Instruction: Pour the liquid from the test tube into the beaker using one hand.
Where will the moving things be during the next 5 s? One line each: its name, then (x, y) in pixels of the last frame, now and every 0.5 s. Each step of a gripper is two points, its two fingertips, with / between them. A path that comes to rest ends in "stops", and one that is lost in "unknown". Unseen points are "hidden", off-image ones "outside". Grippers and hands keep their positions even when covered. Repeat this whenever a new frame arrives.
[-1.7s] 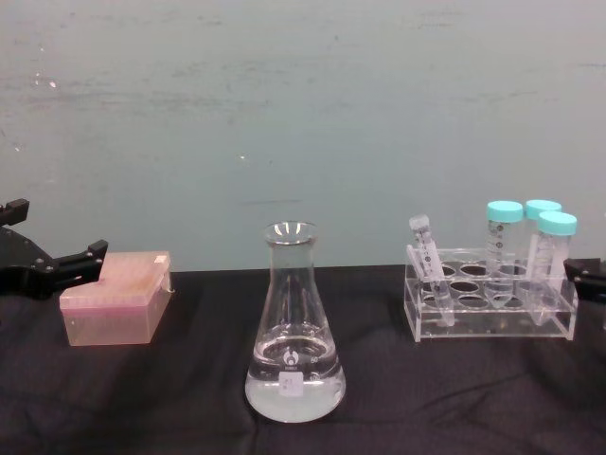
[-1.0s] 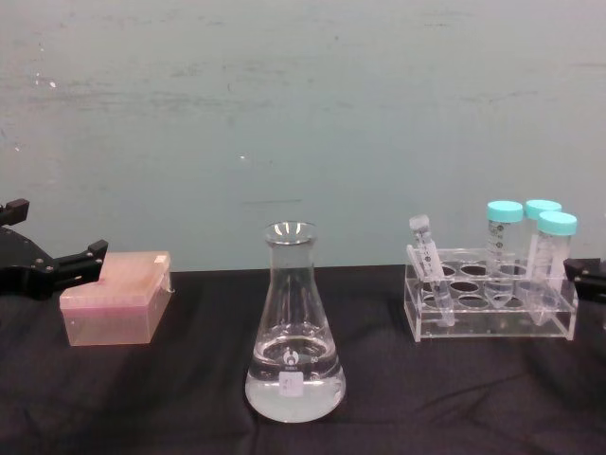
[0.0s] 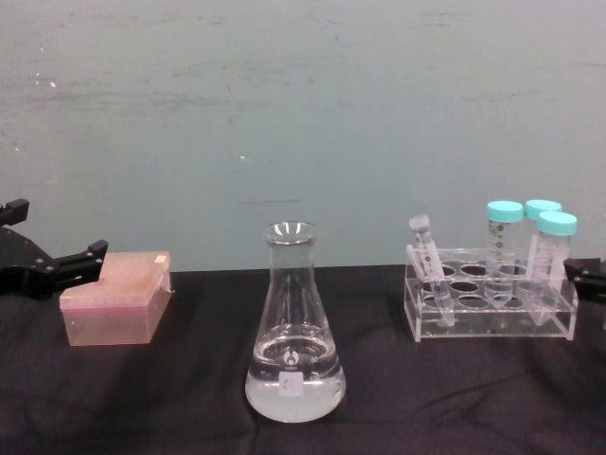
right gripper: (567, 268)/(604, 216) (544, 244)/(595, 192) (519, 219)/(579, 169) (485, 197)/(537, 152) (454, 203)/(500, 157) (429, 220)/(470, 178) (415, 232)/(454, 193) (407, 236)/(445, 198) (399, 241)/(437, 202) (395, 249)/(433, 211) (397, 252)/(433, 215)

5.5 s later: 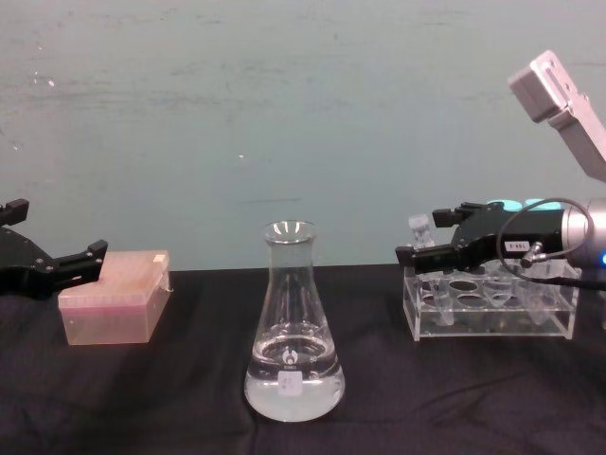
small clear test tube: (434, 271) (434, 271) (434, 271) (436, 268) (437, 266) (431, 238) (416, 213) (402, 188) (382, 183) (362, 182) (342, 182)
right gripper: (399, 255)/(436, 218) (402, 251)/(433, 222) (405, 246)/(431, 226) (411, 243)/(433, 228) (413, 242)/(435, 228) (407, 213)/(431, 200) (392, 189)/(417, 175) (377, 164)/(403, 150) (356, 166)/(381, 149) (334, 173)/(356, 155) (312, 181)/(332, 160)

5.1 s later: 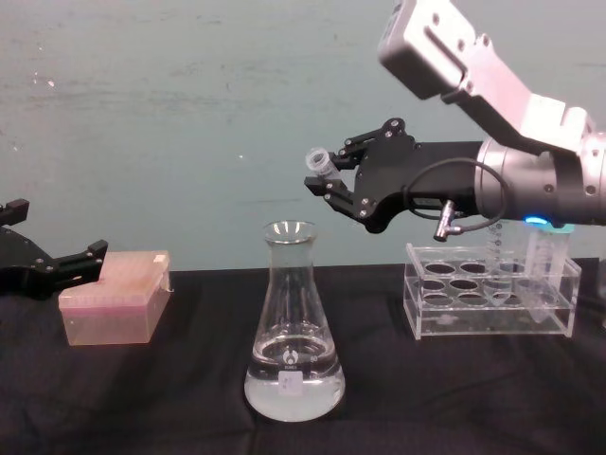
small clear test tube: (338, 182) (332, 184) (326, 185) (321, 180) (321, 177) (322, 176) (324, 175) (329, 171) (327, 171) stops
right gripper: (308, 183)/(327, 161) (302, 189)/(315, 164) (297, 195)/(302, 167) (290, 193)/(292, 163) (289, 191)/(290, 161) (291, 193)/(291, 162) (294, 194)/(293, 163) (299, 191)/(297, 159) (299, 191)/(296, 161) (300, 194)/(296, 164) (301, 196)/(295, 166)

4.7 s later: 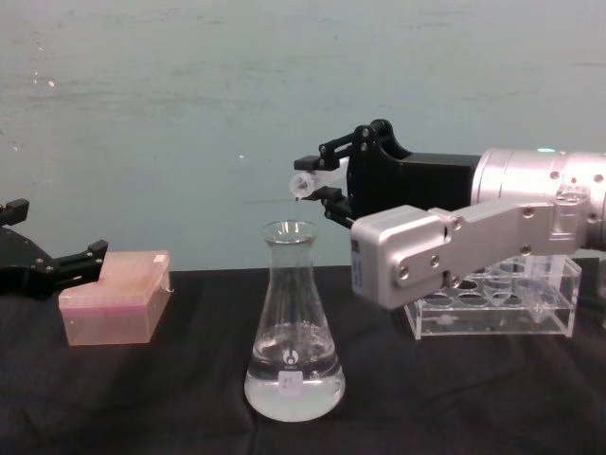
small clear test tube: (327, 173) (326, 176) (327, 175) (327, 173) (326, 173) (326, 174) (335, 164) (359, 136) (383, 109) (404, 114) (436, 145)
right gripper: (300, 194)/(295, 165) (301, 197)/(295, 167) (303, 196)/(296, 166) (302, 194)/(295, 165) (302, 194)/(294, 166) (304, 195)/(294, 168) (313, 183)/(306, 157) (332, 146)/(338, 121) (352, 109)/(369, 86) (375, 96)/(401, 77) (409, 122)/(436, 108)

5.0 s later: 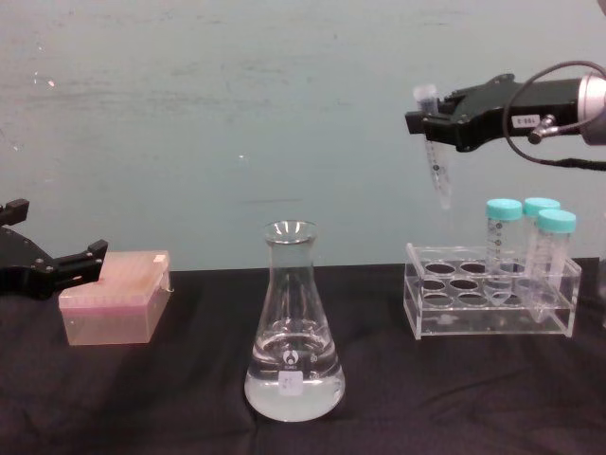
small clear test tube: (436, 145) (440, 188) (436, 200) (432, 211) (429, 223) (430, 231) (432, 240) (434, 270) stops
right gripper: (409, 122)/(436, 108) (415, 163)/(441, 150) (411, 176)/(437, 163) (408, 188)/(432, 175) (405, 200)/(429, 188) (406, 208)/(429, 195) (405, 209)/(429, 195) (397, 214)/(425, 191) (392, 220)/(432, 187) stops

